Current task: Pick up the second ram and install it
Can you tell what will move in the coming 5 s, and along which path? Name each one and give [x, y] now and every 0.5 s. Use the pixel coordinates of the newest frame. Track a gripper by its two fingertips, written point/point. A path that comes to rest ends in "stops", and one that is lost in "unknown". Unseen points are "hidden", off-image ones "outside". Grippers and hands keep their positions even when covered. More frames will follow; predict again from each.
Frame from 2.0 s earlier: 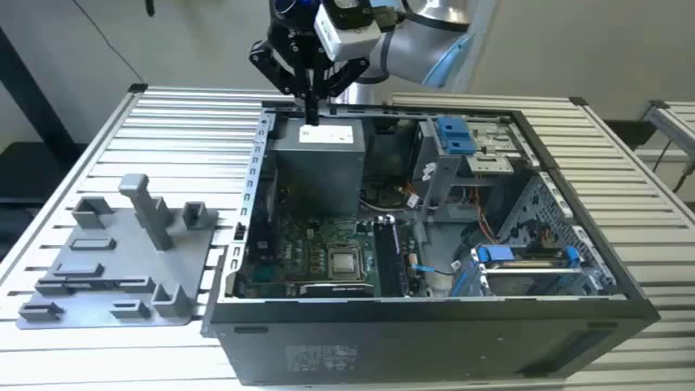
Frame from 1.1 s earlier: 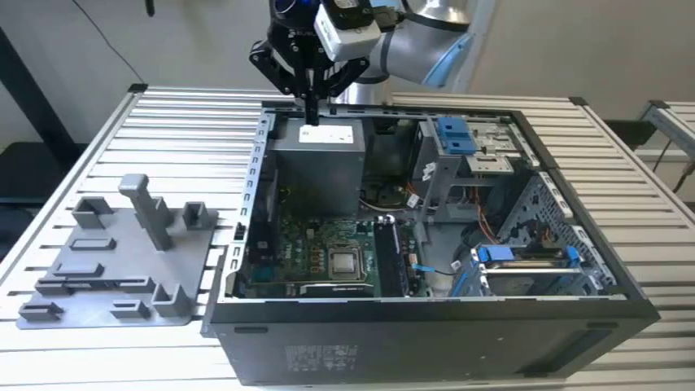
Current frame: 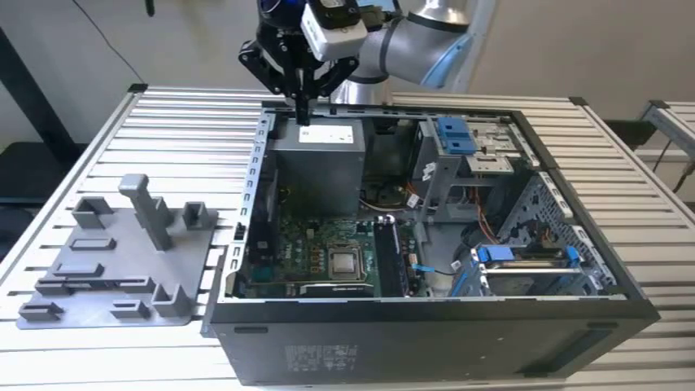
gripper: [302, 121]/[301, 121] [289, 121]/[289, 121] [276, 121]/[276, 121] [265, 121]/[265, 121] [254, 122]/[254, 122] [244, 122]/[243, 122] [234, 122]/[233, 122] [225, 122]/[225, 122] [221, 122]/[220, 122] stops

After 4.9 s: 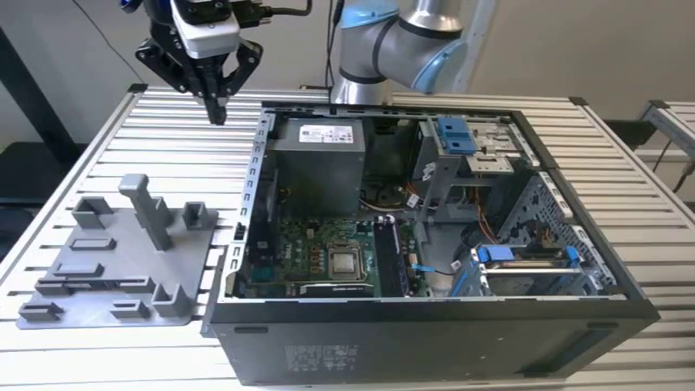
gripper: [219, 122]/[219, 122] [218, 122]/[218, 122] [216, 122]/[215, 122] [211, 122]/[210, 122] [204, 122]/[203, 122] [198, 122]/[198, 122] [192, 122]/[191, 122] [185, 122]/[185, 122] [179, 122]/[179, 122] stops

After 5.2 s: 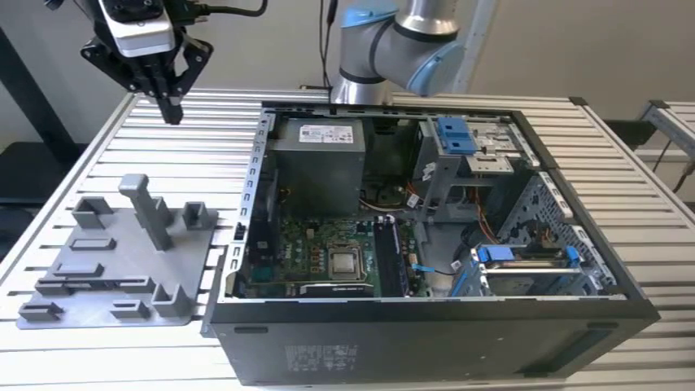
gripper: [173, 122]/[173, 122] [167, 123]/[167, 123] [160, 126]/[159, 126] [152, 129]/[151, 129] [144, 129]/[144, 129] [135, 130]/[134, 130] [121, 132]/[120, 132] [109, 133]/[109, 133] [104, 133]/[103, 133] [100, 134]/[99, 134] [93, 135]/[92, 135]

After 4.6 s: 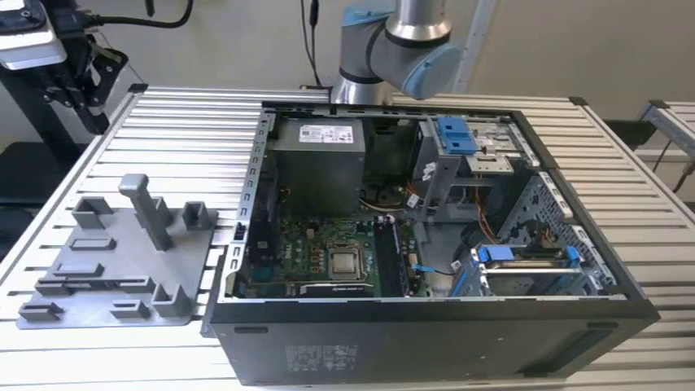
gripper: [98, 134]/[98, 134] [91, 135]/[91, 135] [83, 135]/[83, 135] [79, 136]/[78, 136] [75, 136]/[74, 136] [71, 137]/[71, 137] [69, 137]/[68, 137] [65, 137]/[64, 137] [62, 137]/[62, 137] stops

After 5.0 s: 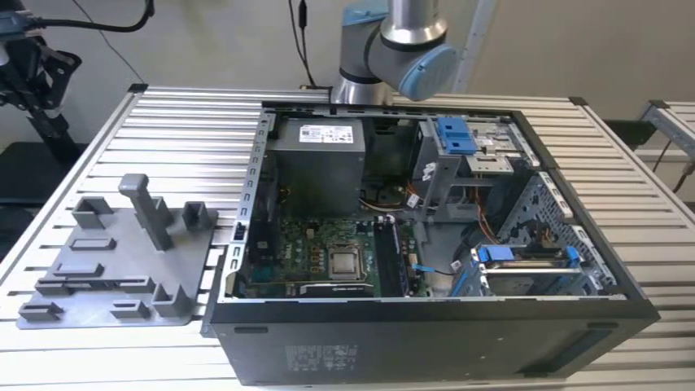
gripper: [58, 137]/[58, 137] [57, 139]/[57, 139] [57, 139]/[56, 139] [55, 139]/[54, 139] [49, 140]/[49, 140] [41, 141]/[40, 141] [34, 147]/[33, 147] [28, 156]/[28, 156] [23, 165]/[23, 165] [19, 173]/[18, 173] [17, 177]/[16, 177]

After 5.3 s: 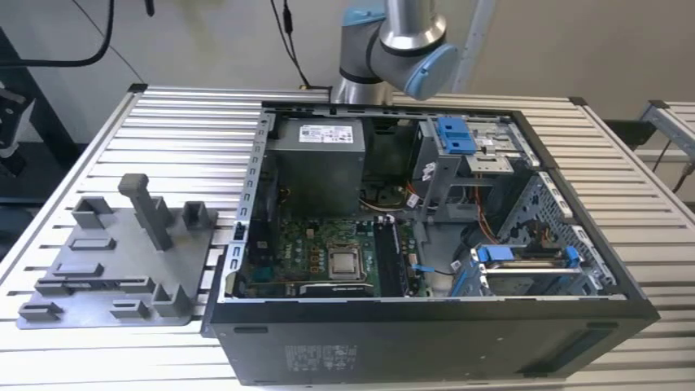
gripper: [17, 177]/[16, 177] [17, 177]/[16, 177] [17, 177]/[16, 177] [17, 177]/[16, 177] [17, 179]/[16, 179] [13, 190]/[12, 190] [18, 195]/[17, 195] [23, 199]/[22, 199] [25, 200]/[25, 201] stops

